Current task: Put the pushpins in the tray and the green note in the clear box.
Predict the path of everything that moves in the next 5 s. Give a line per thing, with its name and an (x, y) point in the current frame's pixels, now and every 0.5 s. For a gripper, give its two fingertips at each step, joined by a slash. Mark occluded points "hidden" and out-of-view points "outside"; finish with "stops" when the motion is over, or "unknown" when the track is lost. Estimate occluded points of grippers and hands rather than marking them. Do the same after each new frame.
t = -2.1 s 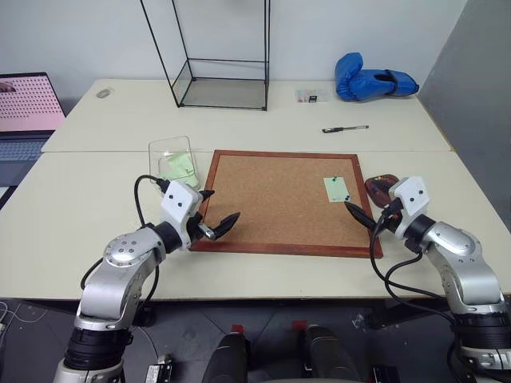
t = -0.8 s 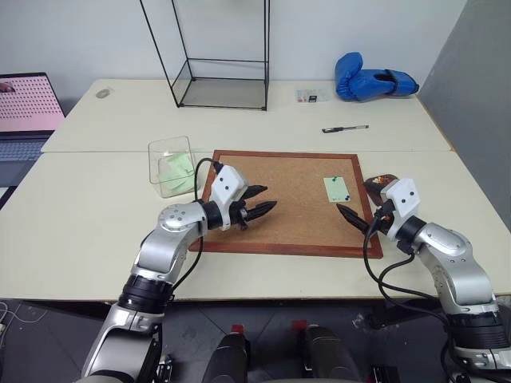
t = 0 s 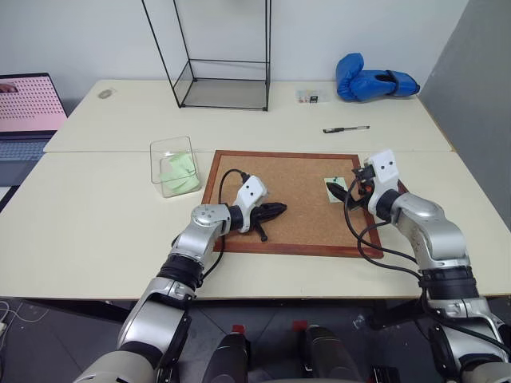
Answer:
right gripper: (327, 183)/(352, 170) (324, 178)/(341, 170) (331, 176)/(335, 175) (332, 171)/(335, 169) (332, 164)/(335, 162) (363, 180)/(365, 178) (384, 193)/(386, 191) (383, 191)/(390, 188) (367, 189)/(386, 180) (341, 198)/(361, 187) (342, 198)/(353, 192)

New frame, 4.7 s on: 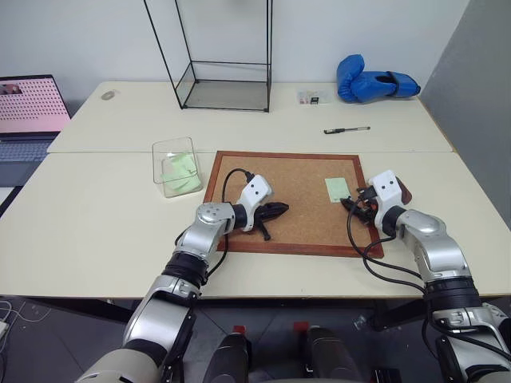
blue pushpin: (348, 198) hidden hidden hidden hidden hidden (389, 194) hidden hidden (389, 194) hidden
right gripper: (340, 199)/(357, 189) (344, 198)/(350, 194) (343, 188)/(345, 185) (373, 184)/(375, 182) (390, 194)/(392, 191) (387, 194)/(390, 191) (383, 181)/(400, 170) (350, 189)/(372, 173) (331, 199)/(343, 189) (332, 195)/(335, 192) (332, 182)/(334, 180)

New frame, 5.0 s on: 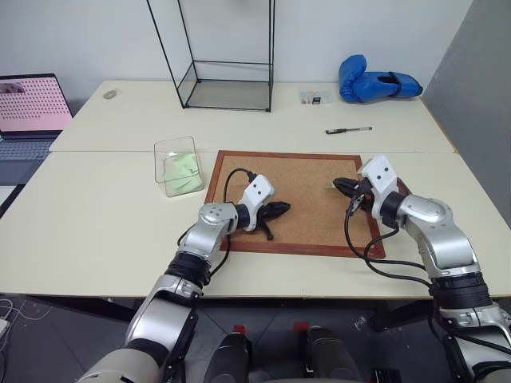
green paper note: (340, 184) (334, 183) (328, 180) (323, 180) (318, 182) (316, 185) (318, 181) (316, 179) (312, 180) (307, 173) (304, 169)
left gripper: (291, 207)/(289, 204) (297, 196)/(288, 187) (307, 193)/(294, 172) (319, 194)/(307, 169) (322, 191)/(310, 175) (321, 189)/(315, 183) (320, 188)/(318, 186) (316, 188)/(314, 186) (310, 188)/(309, 186) (305, 180)/(303, 179) (303, 177)/(301, 175)
right gripper: (332, 182)/(334, 180) (327, 180)/(329, 177) (321, 177)/(322, 174) (315, 176)/(316, 174) (312, 176)/(314, 173) (311, 176)/(313, 173) (318, 167)/(319, 165) (339, 162)/(340, 160) (366, 164)/(368, 162) (383, 184)/(385, 181) (385, 192)/(388, 189)

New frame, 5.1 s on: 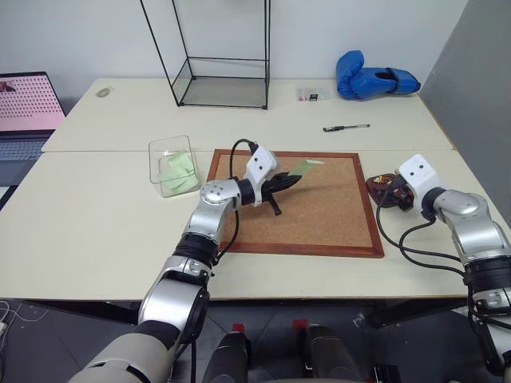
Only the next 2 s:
green paper note: (304, 168) (262, 132) (173, 144) (167, 160) (176, 166)
left gripper: (303, 176)/(301, 175) (263, 140)/(261, 138) (174, 154)/(171, 152) (160, 161)/(156, 159) (176, 149)/(155, 139)
right gripper: (384, 192)/(388, 189) (354, 164)/(378, 136) (289, 180)/(305, 145) (265, 187)/(280, 149) (268, 188)/(285, 152)

